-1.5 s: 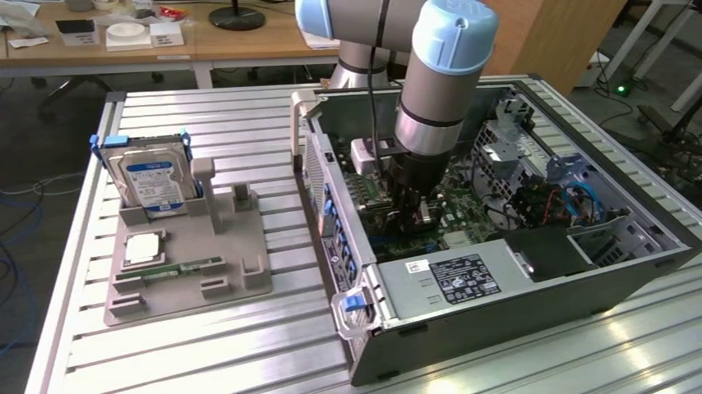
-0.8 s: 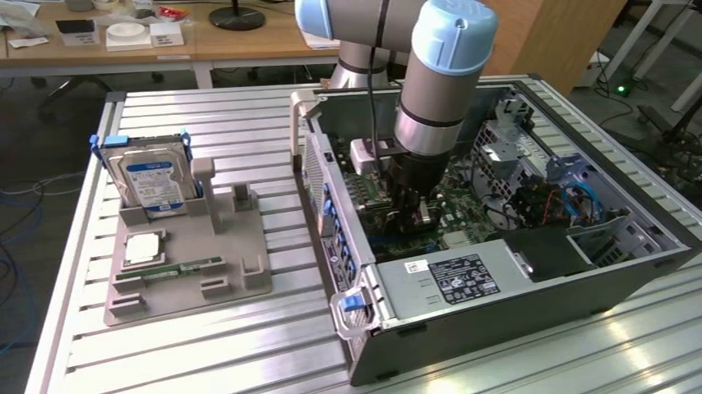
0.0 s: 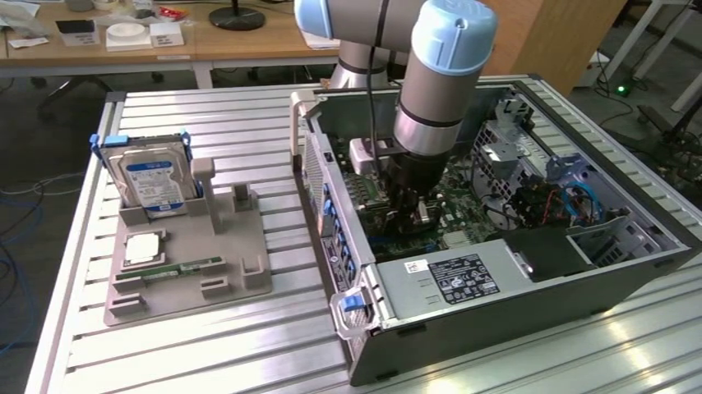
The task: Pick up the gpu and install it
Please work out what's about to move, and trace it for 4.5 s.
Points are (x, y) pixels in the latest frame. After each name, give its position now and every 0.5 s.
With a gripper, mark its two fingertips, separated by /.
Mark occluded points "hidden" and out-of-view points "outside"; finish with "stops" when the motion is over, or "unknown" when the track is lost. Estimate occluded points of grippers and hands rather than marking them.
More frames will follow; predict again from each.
gripper: (393, 224)/(399, 237) (395, 220)/(400, 233) (397, 212)/(403, 225) (400, 203)/(406, 216) (402, 197)/(408, 210) (403, 199)/(407, 208) stops

